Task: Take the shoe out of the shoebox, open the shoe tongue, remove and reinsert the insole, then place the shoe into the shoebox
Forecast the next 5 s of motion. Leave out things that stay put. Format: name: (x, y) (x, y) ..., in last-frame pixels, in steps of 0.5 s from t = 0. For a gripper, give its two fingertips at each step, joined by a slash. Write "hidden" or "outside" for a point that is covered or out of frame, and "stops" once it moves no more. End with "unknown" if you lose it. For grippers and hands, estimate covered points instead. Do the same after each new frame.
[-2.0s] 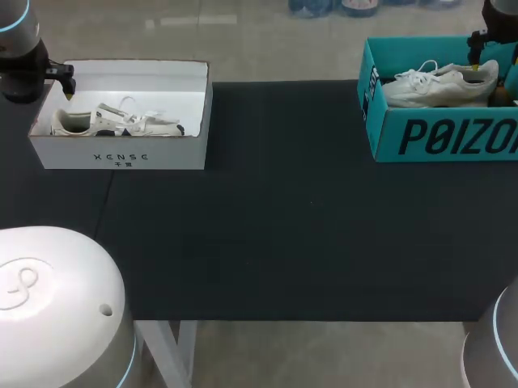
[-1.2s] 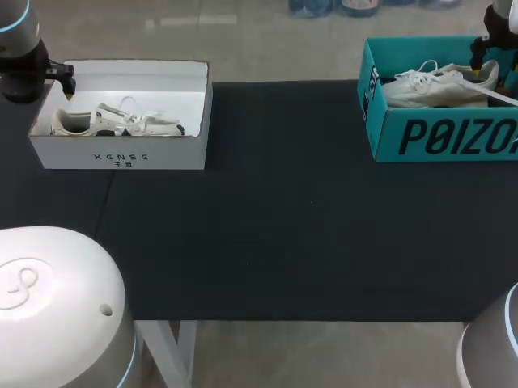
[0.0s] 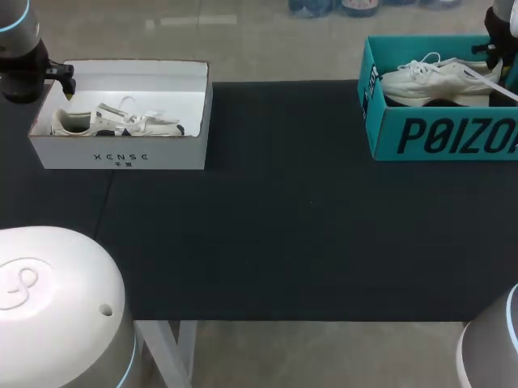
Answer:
white lace-up sneaker: (441, 82) (448, 61) (455, 44) (441, 65) (424, 111) (417, 150) (388, 176) (349, 207) (329, 210) (313, 205) (308, 205)
robot's right gripper: (493, 75)/(498, 74) (503, 52)/(508, 51) outside outside (489, 102)/(494, 100) (496, 131)/(501, 129) (476, 153)/(481, 152) (427, 187)/(432, 185) (405, 183)/(410, 182) (384, 193)/(388, 191) (374, 191)/(378, 189)

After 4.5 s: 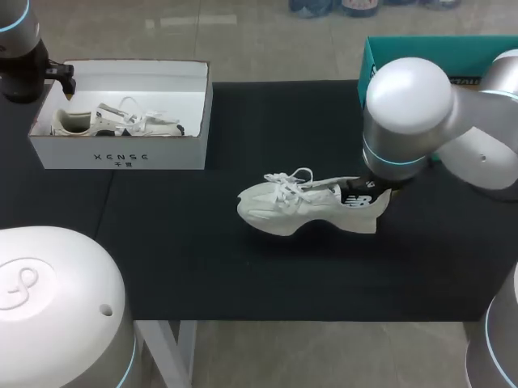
white lace-up sneaker: (313, 205) (308, 205) (304, 205) stops
robot's right gripper: (384, 193)/(388, 191) (374, 191)/(378, 189) (368, 193)/(372, 191) (352, 187)/(382, 178) (336, 199)/(369, 177) (373, 205)/(392, 170) (403, 218)/(400, 174) (420, 213)/(407, 169) (433, 201)/(425, 164) (422, 211)/(416, 176) (415, 214)/(409, 181)

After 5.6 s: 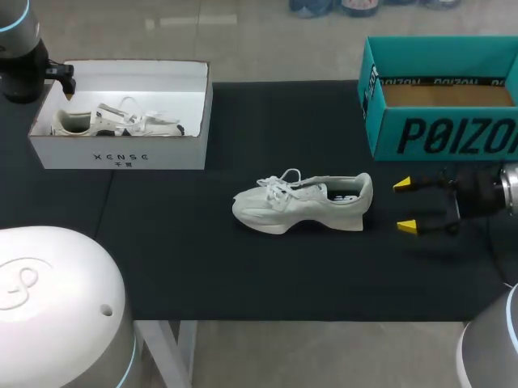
robot's left gripper: (67, 97)/(25, 94) (67, 97)/(25, 94) (67, 97)/(25, 94) (67, 97)/(25, 94) (67, 97)/(25, 94) (67, 97)/(25, 94) (95, 96)/(54, 95) (175, 127)/(133, 127) (200, 137)/(158, 145) (192, 123)/(154, 139) (195, 122)/(171, 151)
robot's right gripper: (398, 225)/(395, 193) (386, 225)/(384, 193) (370, 220)/(367, 189) (357, 222)/(353, 191) (353, 223)/(349, 193) (351, 223)/(347, 197) stops

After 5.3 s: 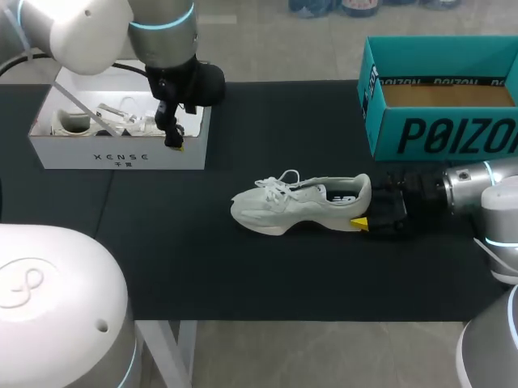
robot's left gripper: (190, 117)/(178, 150) (195, 140)/(205, 175) (186, 142)/(215, 168) (199, 159)/(240, 170) (239, 180)/(280, 172) (269, 177)/(309, 177) (289, 187)/(328, 186) (295, 191)/(333, 192) (287, 194)/(324, 195) (300, 194)/(313, 195) (297, 188)/(301, 188)

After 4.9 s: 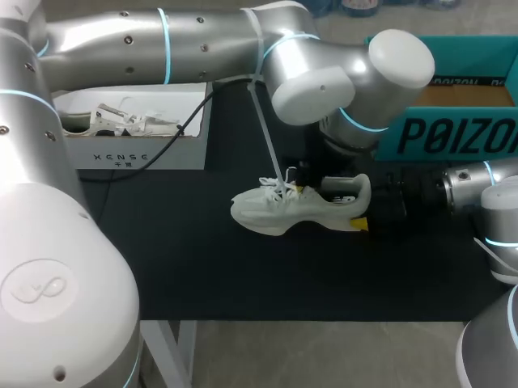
robot's left gripper: (300, 190)/(303, 190) (271, 182)/(278, 182) (273, 190)/(301, 187) (283, 189)/(284, 189) (261, 189)/(266, 189) (265, 177)/(301, 176) (256, 186)/(295, 203) (261, 181)/(285, 212) (289, 188)/(292, 218) (317, 199)/(317, 201) (328, 196)/(328, 196)

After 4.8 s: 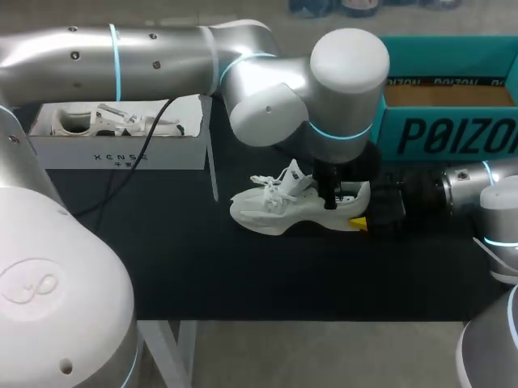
robot's left gripper: (324, 196)/(324, 196) (328, 205)/(328, 205) (326, 208)/(326, 213) (327, 197)/(327, 219) (325, 201)/(325, 220) (325, 210)/(325, 210) (324, 207)/(324, 207) (321, 199)/(321, 199) (319, 194)/(319, 195) (322, 198)/(322, 199) (342, 201)/(342, 202)

